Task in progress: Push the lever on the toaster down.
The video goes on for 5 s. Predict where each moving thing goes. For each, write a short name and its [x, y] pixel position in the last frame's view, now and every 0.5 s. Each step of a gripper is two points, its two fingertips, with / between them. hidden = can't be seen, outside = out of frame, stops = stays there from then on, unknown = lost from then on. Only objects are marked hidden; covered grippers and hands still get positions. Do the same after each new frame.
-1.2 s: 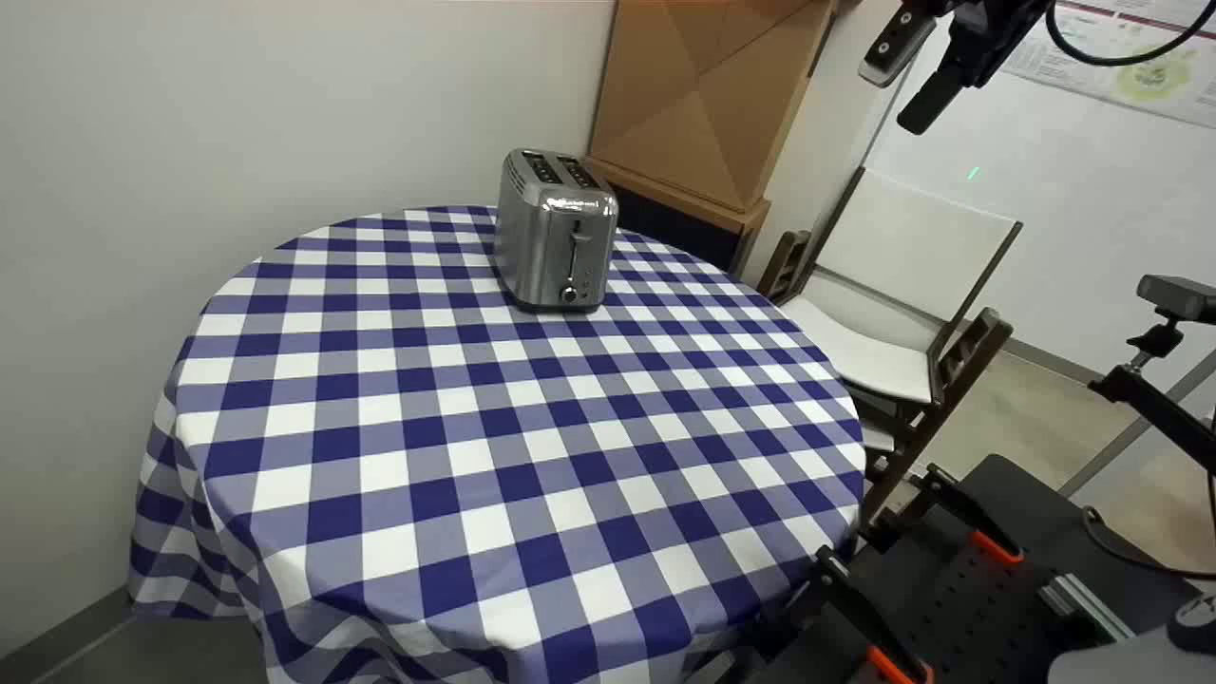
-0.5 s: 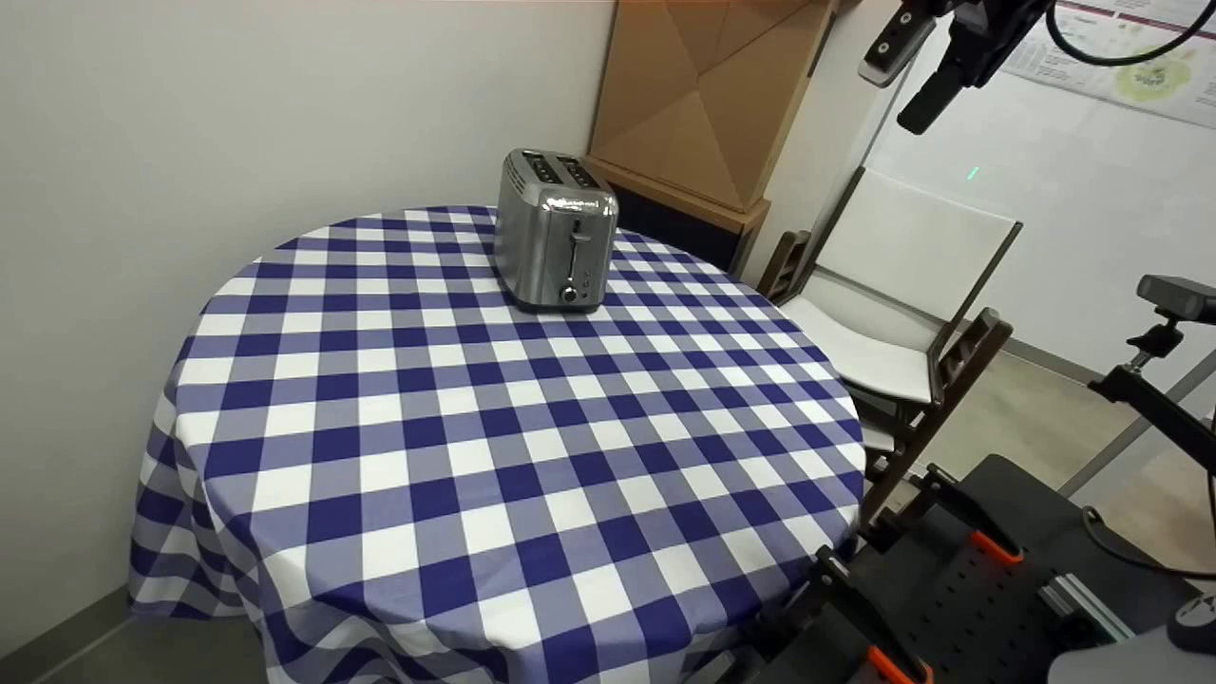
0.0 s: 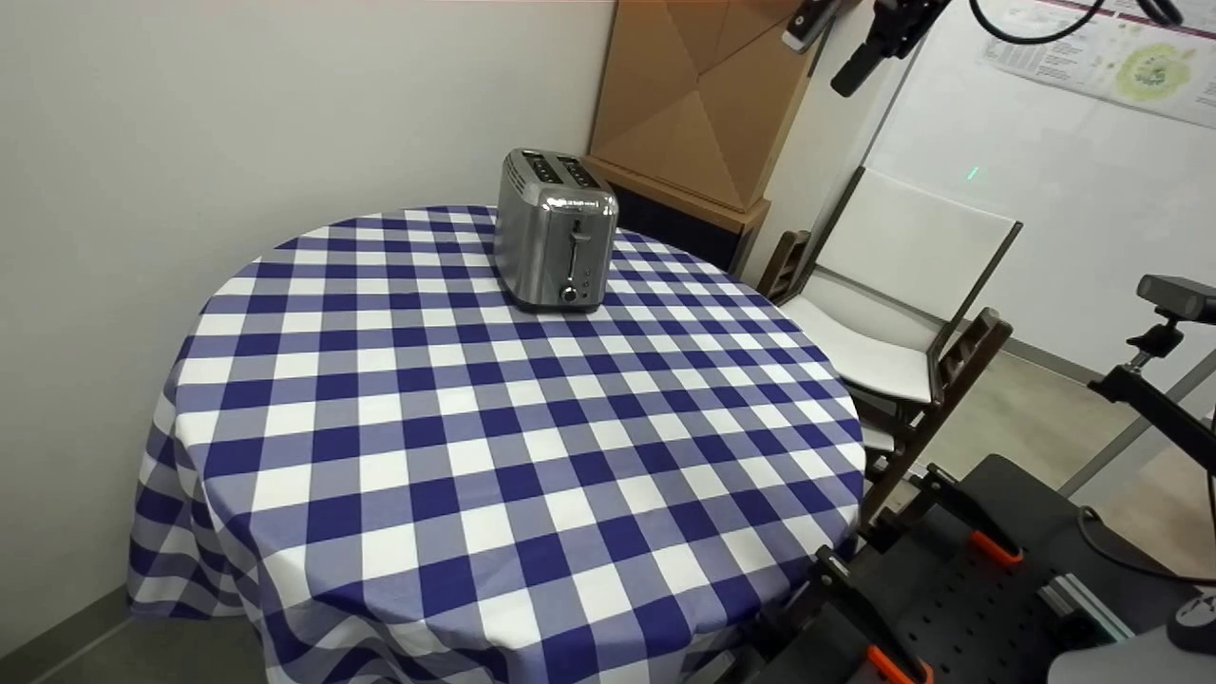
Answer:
toaster lever: [580, 237] [580, 237] [580, 237] [580, 237] [580, 237] [580, 237] [580, 237] [578, 245] [573, 274] stops
gripper: [836, 90]/[792, 50] [734, 93]/[685, 58] [661, 130]/[608, 107] [622, 155]/[582, 144] [595, 162]/[588, 161] [595, 174]/[594, 173] [594, 203]/[593, 203] [578, 243]/[577, 243] [573, 275]/[572, 275] [572, 275]/[571, 275] [576, 244]/[576, 244]

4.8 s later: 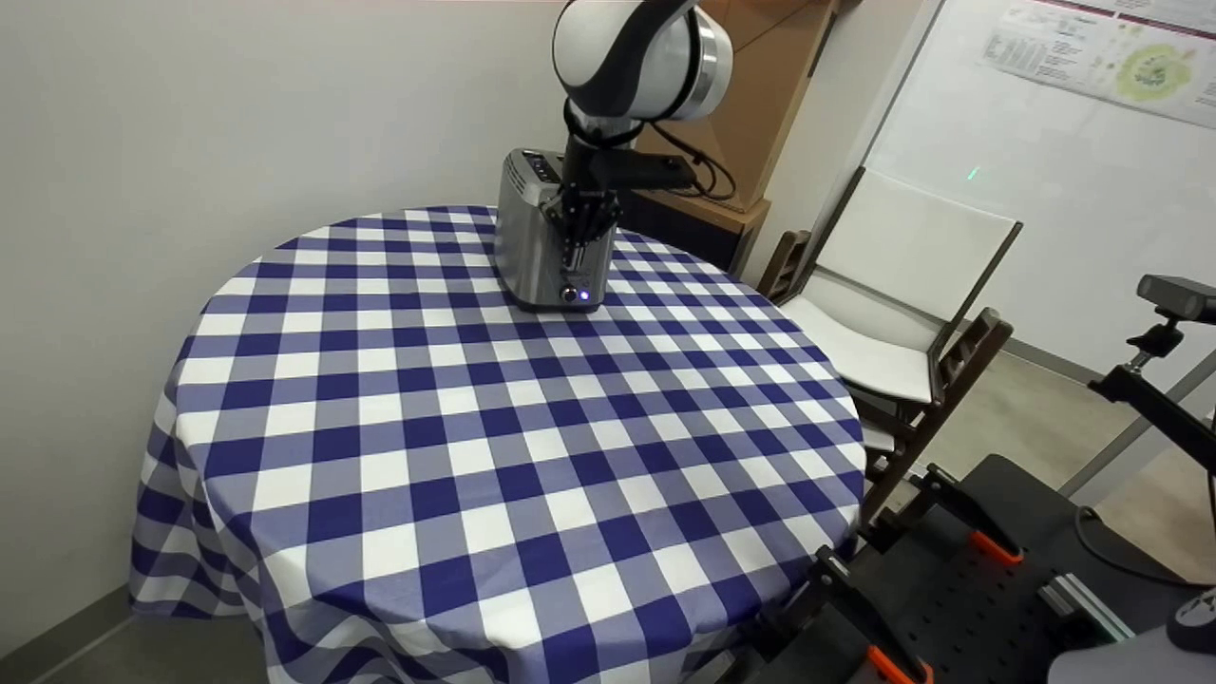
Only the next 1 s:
gripper: [571, 267]/[571, 267] [600, 212]/[600, 212] [689, 194]/[671, 189]

